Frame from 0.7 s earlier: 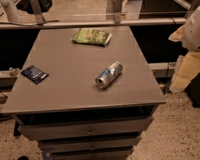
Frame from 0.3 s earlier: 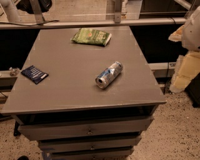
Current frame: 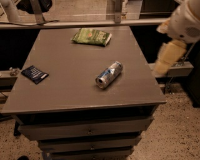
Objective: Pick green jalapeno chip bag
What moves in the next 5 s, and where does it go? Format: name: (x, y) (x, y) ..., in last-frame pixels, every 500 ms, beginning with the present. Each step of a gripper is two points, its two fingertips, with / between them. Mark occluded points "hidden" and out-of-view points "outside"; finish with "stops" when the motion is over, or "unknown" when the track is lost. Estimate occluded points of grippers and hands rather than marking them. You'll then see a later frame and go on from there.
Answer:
robot gripper with yellow fingers: (157, 75)/(158, 30) (126, 49)/(133, 17) (109, 38)/(119, 13) (101, 35)/(112, 14) (93, 41)/(105, 23) (86, 46)/(98, 31) (83, 43)/(94, 31) (86, 45)/(96, 32) (87, 48)/(97, 33) (91, 45)/(97, 34) (98, 35)/(98, 31)

